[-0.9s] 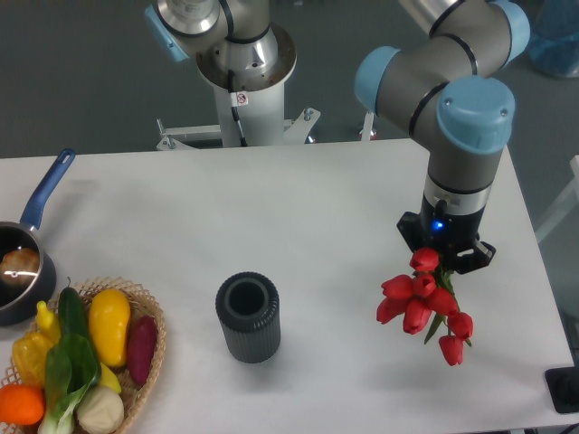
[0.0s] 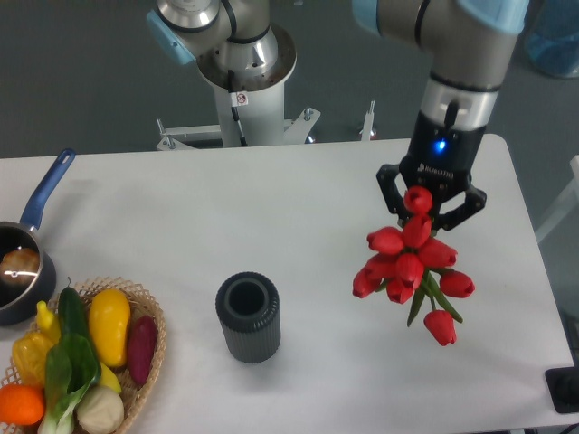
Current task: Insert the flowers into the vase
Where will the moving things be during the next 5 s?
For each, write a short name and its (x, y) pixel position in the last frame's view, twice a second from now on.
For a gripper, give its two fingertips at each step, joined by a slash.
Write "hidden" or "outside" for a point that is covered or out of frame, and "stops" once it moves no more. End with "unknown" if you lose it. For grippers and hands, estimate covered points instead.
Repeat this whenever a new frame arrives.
red tulip bouquet: (412, 264) (386, 219) (352, 191) (315, 168) (287, 150) (265, 151) (257, 162) (247, 181) (242, 204) (247, 219) (255, 235)
gripper: (411, 240)/(411, 240) (381, 230)/(381, 230) (332, 187)/(332, 187) (313, 192)/(313, 192) (287, 175)/(287, 175) (269, 176)/(269, 176) (261, 183)/(261, 183) (253, 201)/(253, 201) (247, 219)/(247, 219) (250, 227)/(250, 227) (254, 240)/(254, 240)

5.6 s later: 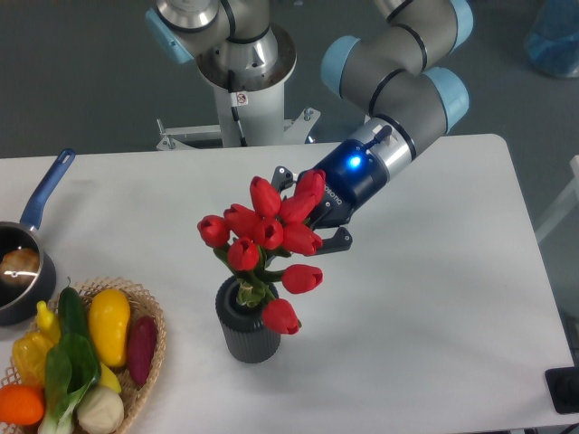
red tulip bouquet: (263, 253) (271, 264) (275, 272) (273, 279) (269, 284) (265, 288) (258, 287) (241, 294) stops
gripper: (261, 253)/(261, 253) (269, 264)/(269, 264) (274, 271)/(274, 271) (272, 277)/(272, 277) (270, 283)/(268, 281) (267, 289)/(260, 281) (278, 299)/(252, 269) (289, 303)/(250, 259) (306, 301)/(265, 258) (353, 282)/(307, 245) (422, 257)/(371, 229)

